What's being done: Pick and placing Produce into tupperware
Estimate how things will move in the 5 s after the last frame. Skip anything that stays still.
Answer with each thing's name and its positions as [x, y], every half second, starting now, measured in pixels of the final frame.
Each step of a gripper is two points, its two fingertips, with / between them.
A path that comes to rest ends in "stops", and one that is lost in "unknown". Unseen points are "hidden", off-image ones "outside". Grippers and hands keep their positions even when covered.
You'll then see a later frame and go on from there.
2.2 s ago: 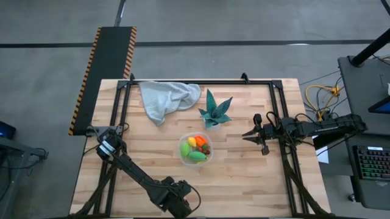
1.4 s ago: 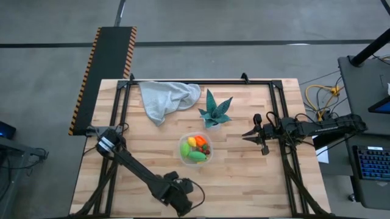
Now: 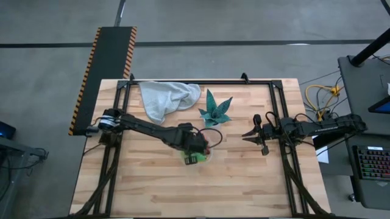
robot's left gripper: [193, 142]/[194, 145] [201, 142]/[202, 151] [198, 129]/[198, 129] [145, 117]/[145, 117] [151, 125]/[151, 125] [139, 118]/[139, 118] [149, 128]/[149, 128] [152, 130]/[152, 130] [153, 130]/[153, 130] [153, 135]/[153, 135] [153, 135]/[153, 135]
robot's right gripper: [242, 139]/[242, 137] [242, 139]/[242, 137] [243, 136]/[243, 134] [243, 135]/[242, 133] [243, 135]/[243, 133] [243, 135]/[242, 133] [242, 134]/[242, 132] [243, 134]/[242, 132] [245, 132]/[245, 130] stops

